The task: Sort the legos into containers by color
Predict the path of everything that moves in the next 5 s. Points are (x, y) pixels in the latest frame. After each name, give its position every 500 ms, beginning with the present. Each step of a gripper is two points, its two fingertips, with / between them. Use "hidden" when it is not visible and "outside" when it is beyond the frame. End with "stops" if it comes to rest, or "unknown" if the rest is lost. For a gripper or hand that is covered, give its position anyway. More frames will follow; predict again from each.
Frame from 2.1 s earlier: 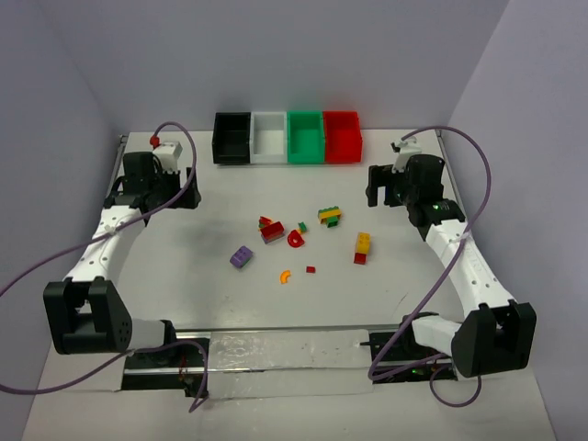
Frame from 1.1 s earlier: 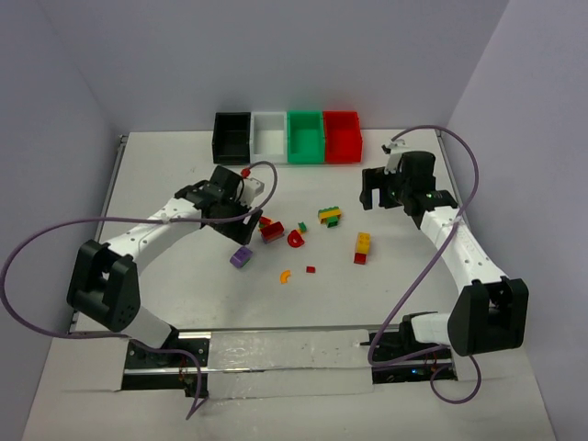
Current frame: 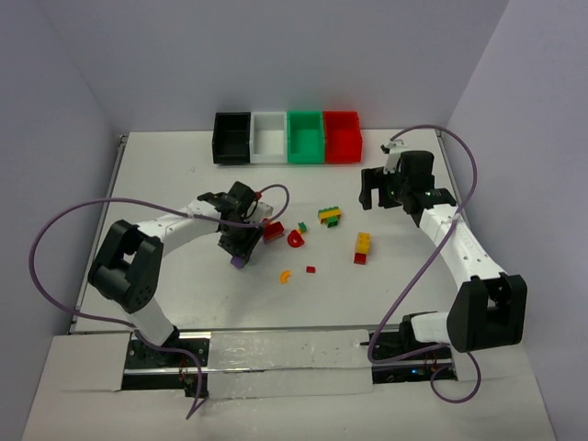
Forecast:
purple rounded brick: (241, 257) (247, 232) (260, 206) (266, 209) (266, 209) (266, 211) (265, 213) (262, 214) (222, 177) hidden (266, 120)
robot's left gripper: (236, 256)/(247, 262) (240, 251)/(248, 255) (266, 205)/(268, 206) (266, 212)/(265, 209) (266, 212)/(265, 210) (266, 214)/(266, 211) (267, 215)/(266, 212) (266, 216)/(266, 213) (222, 179)/(223, 176) (225, 155)/(233, 157) (254, 128)/(262, 129)
robot's right gripper: (360, 198)/(389, 193) (350, 195)/(375, 189) (296, 190)/(313, 165) (279, 221)/(290, 187) (270, 233)/(277, 198) (270, 220)/(273, 205) (268, 223)/(272, 206) (269, 221)/(272, 207) (293, 216)/(296, 203) (313, 150)/(322, 142) (303, 131)/(312, 126)

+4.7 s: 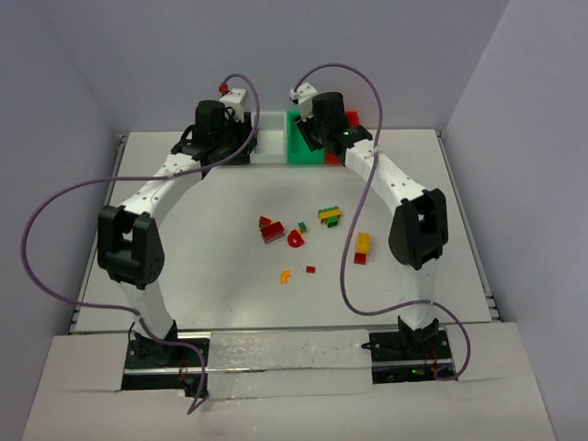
purple rounded brick: hidden (266, 120) (270, 124) (276, 136) stops
red curved brick: (272, 231) (272, 231) (272, 231) (272, 231) (272, 231) (272, 231) (272, 231) (272, 231) (272, 231) (272, 231) (276, 213)
purple rounded brick: (274, 237) (274, 237) (274, 237) (274, 237) (274, 237) (274, 237) (274, 237) (274, 237) (274, 237) (274, 237) (274, 220)
robot's left gripper: (246, 140)/(255, 141) (260, 123)/(268, 125) (265, 126)/(273, 128) (257, 126)/(277, 129) (243, 124)/(261, 136) (252, 206)/(265, 216) (227, 207)/(238, 213) (209, 203)/(220, 206) stops
robot's right gripper: (308, 139)/(317, 132) (301, 132)/(310, 128) (299, 135)/(309, 131) (290, 134)/(312, 126) (312, 124)/(343, 112) (312, 195)/(333, 175) (274, 235)/(273, 209) (275, 241)/(270, 217) (275, 241)/(271, 223) (275, 236)/(273, 227) (273, 235)/(272, 225)

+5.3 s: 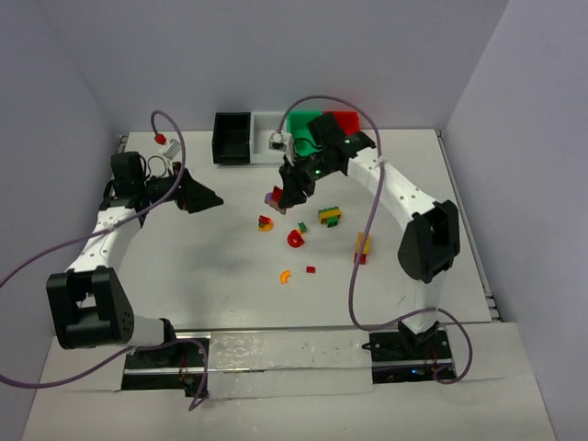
red curved brick: (279, 196) (267, 200) (266, 199) (280, 187) (310, 153) (333, 119) hidden hidden (341, 145) stops
purple rounded brick: (275, 203) (260, 208) (260, 208) (254, 211) (241, 210) (234, 195) (235, 181) (250, 148) (264, 121) (261, 132) (259, 141)
robot's left gripper: (216, 193)/(223, 199) (249, 191)/(252, 200) (256, 197)/(257, 201) (255, 200)/(256, 203) (235, 201)/(239, 203) (224, 185)/(231, 187) (222, 178)/(229, 179) (234, 136)/(243, 139) (256, 114)/(264, 117) (256, 121)/(269, 126) (245, 107)/(267, 116)
robot's right gripper: (278, 207)/(280, 199) (263, 208)/(264, 204) (262, 207)/(263, 203) (268, 203)/(269, 200) (302, 153)/(308, 150) (339, 129)/(349, 127) (337, 138)/(355, 136) (327, 137)/(353, 133) (346, 149)/(375, 143) (341, 170)/(369, 163) (348, 202)/(375, 194)

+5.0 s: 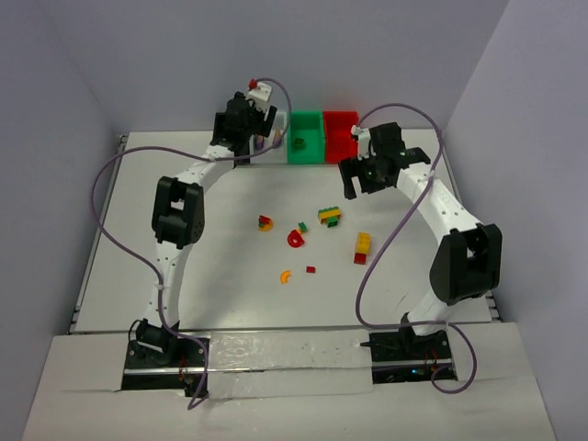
yellow oval patterned brick: (363, 243) (363, 243) (363, 243) (359, 244) (337, 231) (307, 212) (290, 208) (290, 207) (325, 183) (376, 163) (390, 172)
long red brick: (360, 255) (360, 255) (360, 255) (357, 255) (333, 241) (299, 223) (282, 220) (282, 220) (282, 217) (304, 162) (335, 139)
robot's left gripper: (248, 110)/(269, 119) (213, 100)/(238, 102) (195, 134)/(220, 133) (198, 145)/(225, 146) (248, 187)/(260, 199) (267, 209)/(270, 220) (277, 212)/(277, 223) (281, 210)/(280, 215) (280, 217)/(279, 220) (304, 139)/(311, 143) (326, 129)/(334, 134)
robot's right gripper: (346, 196)/(372, 187) (353, 249)/(383, 247) (354, 246)/(378, 246) (360, 246)/(370, 246) (335, 230)/(343, 228) (308, 215)/(311, 212) (296, 212)/(297, 210) (295, 212)/(296, 210) (316, 192)/(319, 190) (382, 168)/(389, 167) (389, 178)/(397, 178)

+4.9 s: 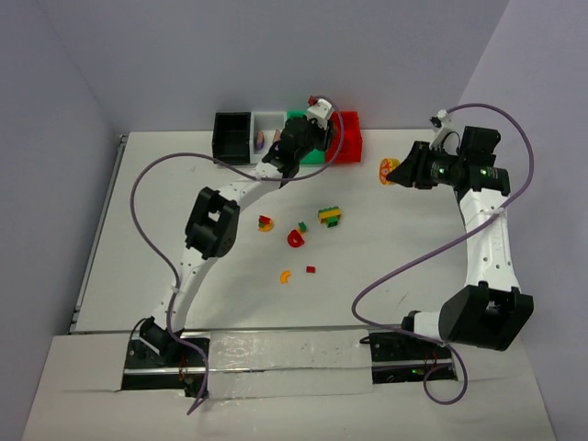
yellow oval patterned brick: (390, 172) (390, 175) (365, 177) (296, 193) (275, 211) (272, 211) (263, 189) (248, 152) (237, 122) (238, 138) (229, 143)
robot's left gripper: (327, 126)/(335, 130) (327, 125)/(337, 131) (306, 119)/(323, 129) (265, 162)/(266, 179) (270, 199)/(268, 216) (274, 210)/(272, 218) (238, 174)/(242, 176) (208, 132)/(217, 132) (228, 123)/(237, 124) (223, 128)/(235, 130) (218, 127)/(237, 128)
robot's right gripper: (388, 176)/(396, 176) (389, 179)/(397, 180) (365, 180)/(372, 179) (299, 198)/(302, 194) (282, 216)/(283, 210) (277, 217)/(279, 212) (284, 206)/(294, 192) (318, 192)/(340, 181) (325, 194)/(349, 181) (329, 208)/(351, 193) (331, 228)/(350, 220)

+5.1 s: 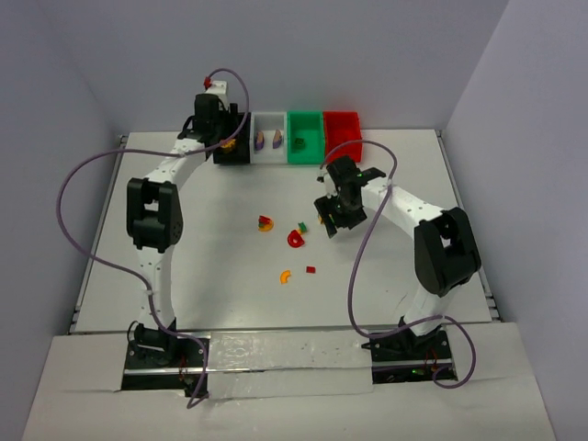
green and yellow brick stack: (329, 214) (329, 214) hidden (327, 213) (316, 205) (290, 211) (276, 219) (272, 221) (248, 195) (233, 178) (226, 171)
robot's left gripper: (214, 126)/(235, 127) (193, 117)/(216, 114) (190, 124)/(213, 120) (192, 131)/(215, 127) (205, 145)/(228, 145) (257, 200)/(264, 197) (269, 216)/(274, 213) (275, 221)/(278, 219) (244, 194)/(246, 191) (227, 176)/(232, 176) (222, 169)/(228, 170)
robot's right gripper: (329, 236)/(348, 228) (325, 225)/(340, 220) (324, 226)/(339, 221) (328, 223)/(339, 220) (326, 226)/(335, 221) (293, 217)/(299, 208) (284, 230)/(289, 219) (284, 230)/(289, 219) (303, 206)/(309, 196) (302, 129)/(311, 125) (297, 146)/(315, 138)

